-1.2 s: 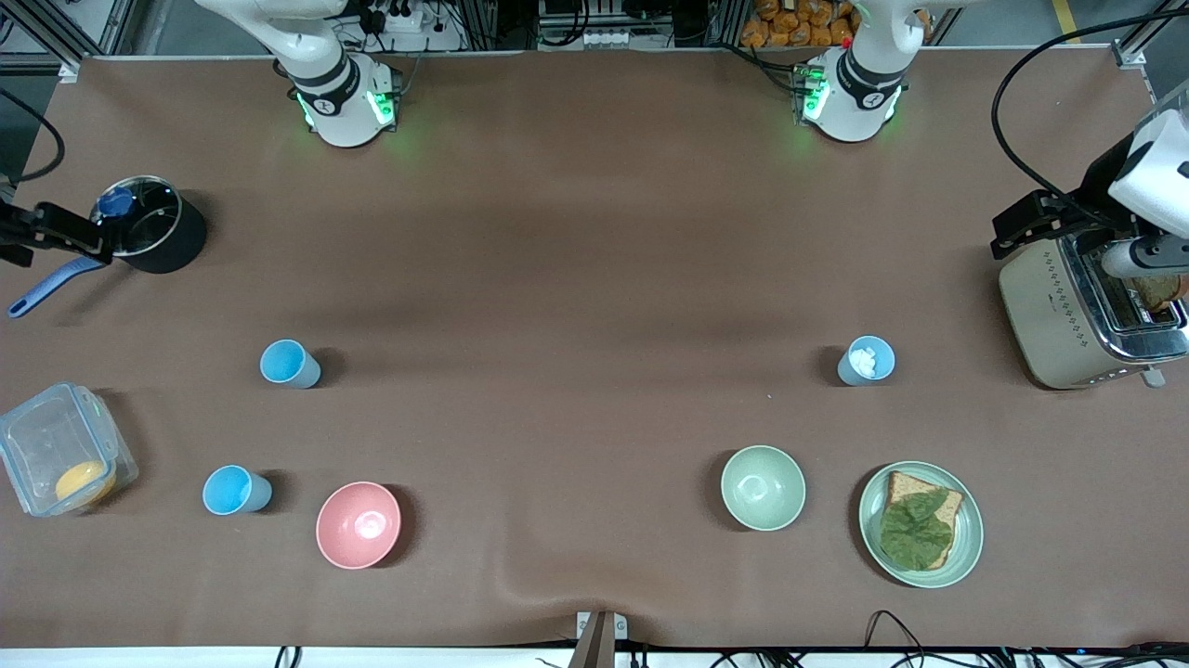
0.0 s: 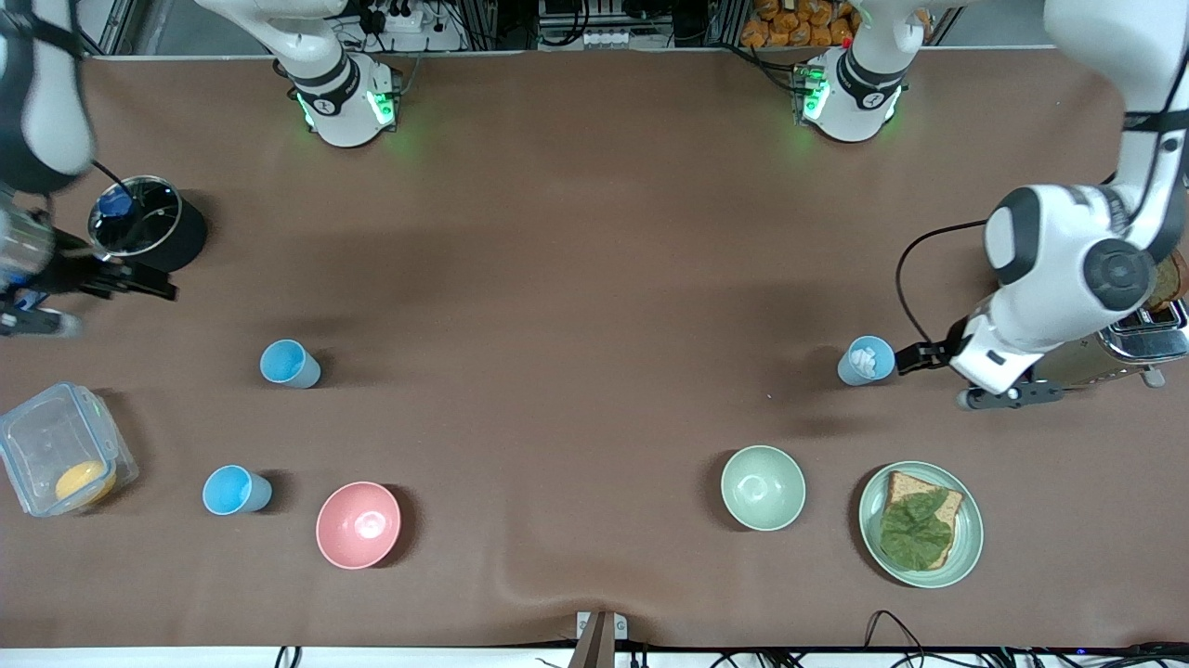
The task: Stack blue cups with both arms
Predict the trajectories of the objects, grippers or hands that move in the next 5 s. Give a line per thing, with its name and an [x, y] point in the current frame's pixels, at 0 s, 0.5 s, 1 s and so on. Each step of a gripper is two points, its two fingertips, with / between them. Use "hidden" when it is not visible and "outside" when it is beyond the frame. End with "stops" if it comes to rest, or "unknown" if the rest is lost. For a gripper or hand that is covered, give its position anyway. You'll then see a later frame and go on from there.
blue plastic cup: [290, 364] [290, 364] [290, 364] [290, 364] [290, 364] [291, 363] [298, 361] [321, 359] [387, 353] [493, 319] [578, 290]
pale blue cup with white contents: [866, 362] [866, 362] [857, 368] [770, 353] [642, 323] [593, 313] stops
robot's left gripper: [902, 371]/[956, 366] [873, 374]/[913, 370] [879, 374]/[885, 373] [795, 368]/[797, 368] [640, 317]/[642, 316] [607, 314]/[611, 313] [602, 322]/[635, 315] [724, 326]/[783, 307] [852, 312]/[918, 292] [958, 283]/[1031, 274] [974, 243]/[1053, 239]
robot's right gripper: [114, 293]/[173, 295] [205, 322]/[256, 321] [219, 333]/[268, 332] [230, 358]/[279, 357] [239, 358]/[286, 357] [258, 359]/[284, 359] [277, 359]/[278, 359] [293, 358]/[295, 358] [364, 349]/[365, 349] [486, 317]/[488, 317] [560, 272]/[562, 273]

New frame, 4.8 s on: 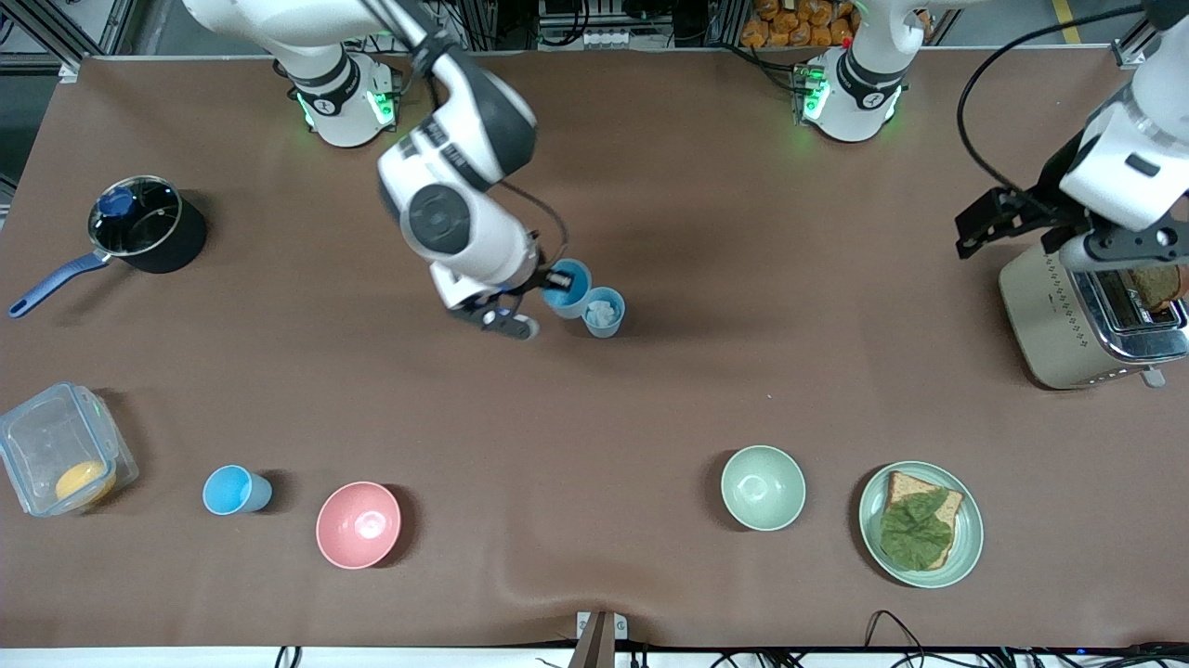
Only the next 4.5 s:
blue plastic cup: [568, 288] [595, 293] [602, 298] stops
robot's left gripper: [963, 254]/[1040, 248] [980, 241]/[1059, 237] [1000, 236]/[1080, 233] [1008, 234]/[1090, 231] [1007, 237]/[1087, 231] [1008, 234]/[1088, 227] [999, 226]/[1078, 218] [985, 225]/[1063, 218] stops
robot's right gripper: [546, 282]/[548, 282] [575, 283]/[576, 284] [585, 291]/[587, 292] [590, 289]/[592, 290] [551, 288]/[584, 302] [399, 320]/[453, 335] [299, 338]/[355, 349] [197, 321]/[258, 319] [136, 274]/[206, 269] [97, 260]/[169, 258]

